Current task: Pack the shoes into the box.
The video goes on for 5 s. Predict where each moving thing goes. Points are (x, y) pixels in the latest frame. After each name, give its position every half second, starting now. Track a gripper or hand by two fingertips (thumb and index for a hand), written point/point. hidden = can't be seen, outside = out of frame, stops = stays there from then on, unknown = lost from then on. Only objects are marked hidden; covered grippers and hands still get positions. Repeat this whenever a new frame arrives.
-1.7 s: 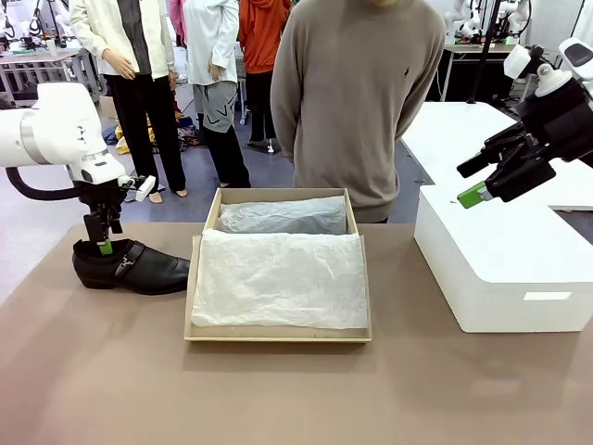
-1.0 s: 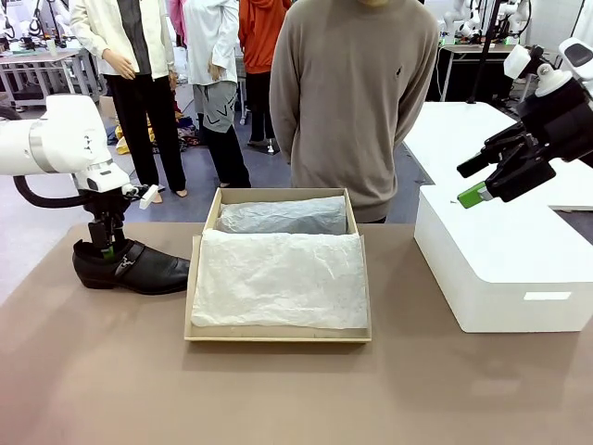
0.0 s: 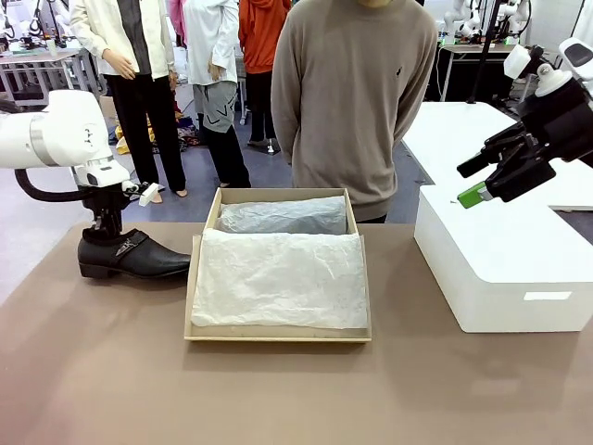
black leather shoe: (132, 256) (130, 244) (127, 233) (124, 222) (134, 197) (144, 173) (158, 163) (173, 157) (188, 151) (188, 156) (197, 158)
robot's left gripper: (115, 257)/(118, 253) (114, 250)/(115, 250) (111, 240)/(111, 239) (99, 215)/(100, 214) (89, 179)/(89, 179) (116, 166)/(115, 166) (116, 169)/(116, 169) (132, 166)/(131, 166) (172, 155)/(170, 155) (169, 160)/(168, 160) (181, 163)/(180, 163)

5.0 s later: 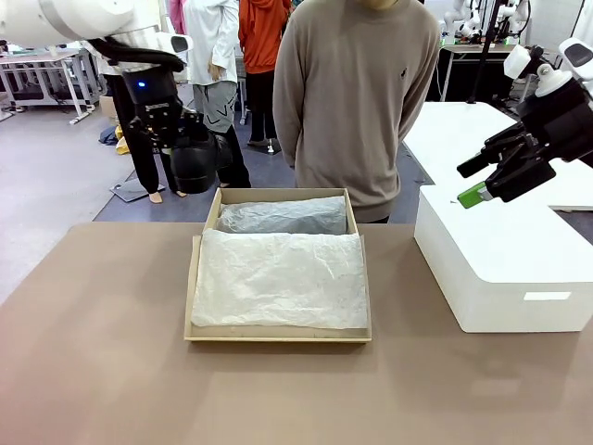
black leather shoe: (197, 158) (213, 163) (227, 168) (233, 172) (234, 172) (249, 170) (261, 176) (274, 183) (284, 190) (289, 197) (291, 201)
robot's left gripper: (181, 163)/(180, 163) (207, 167)/(205, 168) (226, 171)/(225, 172) (230, 174)/(229, 175) (234, 176)/(232, 176) (266, 177)/(265, 178) (300, 189)/(300, 189) (307, 194)/(306, 194) (307, 196)/(307, 197) (313, 204)/(312, 204) (318, 206)/(318, 207)

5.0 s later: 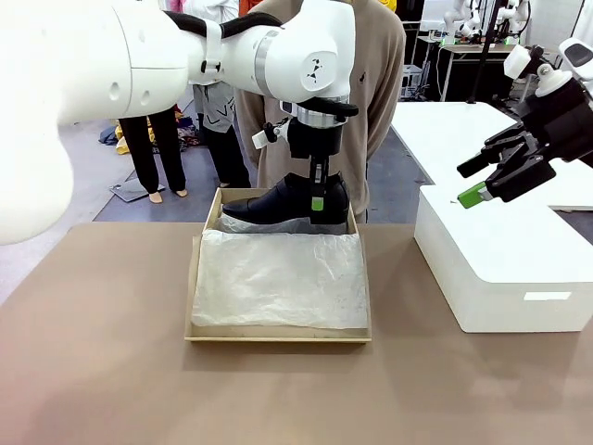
black leather shoe: (291, 201) (289, 207) (288, 214) (287, 223) (287, 232) (286, 239) stops
robot's left gripper: (318, 206)/(318, 207) (317, 210)/(317, 211) (316, 217)/(316, 218) (316, 221)/(316, 221) (314, 223)/(314, 224) (315, 215)/(315, 225) (308, 183)/(309, 201) (310, 184)/(311, 204) (311, 184)/(311, 204) (314, 178)/(305, 198) (276, 160)/(241, 170)

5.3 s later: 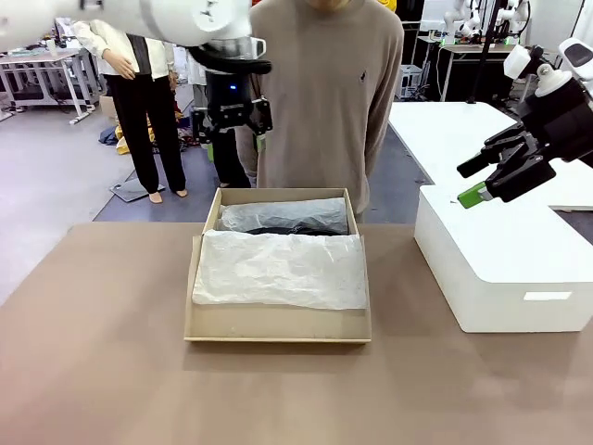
white tissue paper: (280, 269) (280, 269) (280, 269) (280, 269) (280, 269) (280, 269) (280, 267) (281, 265) (277, 227) (283, 213) (282, 216)
hand on the left: outside outside (276, 195)/(270, 204) (294, 159)/(290, 167) (261, 218)/(260, 232) (261, 222)/(265, 235) (262, 242)/(263, 265) (262, 262)/(261, 294) (281, 200)/(279, 220) (272, 191)/(272, 202) (284, 167)/(281, 177)
hand on the right: outside outside (358, 218)/(363, 222) (327, 176)/(330, 185) (307, 226)/(312, 235) (305, 222)/(309, 233) (309, 239)/(316, 259) (312, 255)/(323, 286) (315, 228)/(317, 258) (311, 194)/(312, 201) (334, 166)/(335, 176)
robot's left gripper: (257, 151)/(215, 158) (226, 162)/(184, 162) (226, 161)/(184, 161) (222, 161)/(184, 158) (144, 167)/(133, 155) (124, 183)/(131, 169) (129, 184)/(136, 176) (132, 179)/(132, 179) (134, 180)/(134, 180) (135, 179)/(135, 179) (149, 186)/(149, 186)

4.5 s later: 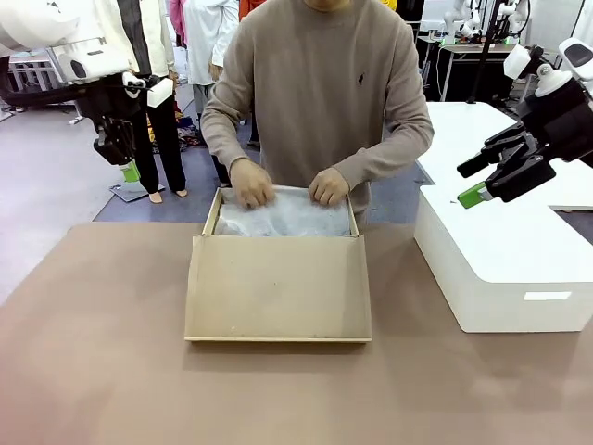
hand on the left: (272, 191)/(272, 202) (284, 167)/(281, 177) (295, 143)/(290, 151) outside outside outside outside outside outside outside outside
hand on the right: (311, 194)/(312, 201) (334, 166)/(335, 176) (356, 139)/(359, 150) outside outside outside outside outside outside outside outside
robot's left gripper: (135, 179)/(135, 179) (149, 186)/(149, 186) (147, 207)/(147, 207) (147, 211)/(147, 211) (148, 210)/(148, 210) (154, 226)/(154, 226) (163, 234)/(163, 234) (173, 245)/(173, 245) (179, 256)/(179, 256) (187, 264)/(187, 264) (193, 268)/(193, 268)

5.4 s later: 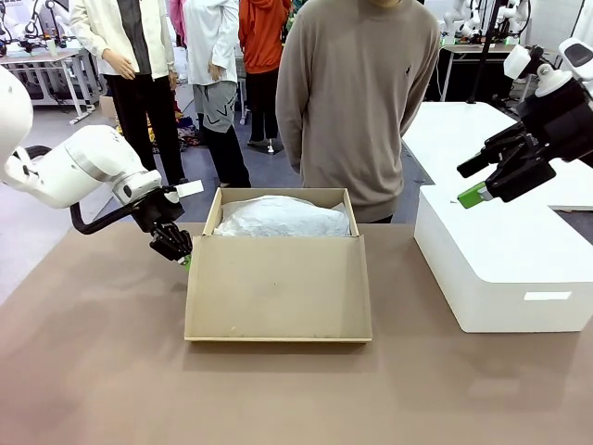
cardboard shoebox lid: (278, 288) (278, 288) (278, 288) (278, 285) (278, 276) (278, 259) (280, 210) (281, 203) (281, 209) stops
robot's left gripper: (195, 271)/(195, 271) (201, 274)/(201, 274) (203, 280)/(203, 280) (201, 281)/(201, 281) (200, 274)/(200, 274) (200, 260)/(200, 260) (203, 239)/(203, 239) (205, 213)/(205, 213) (207, 197)/(207, 197) stops

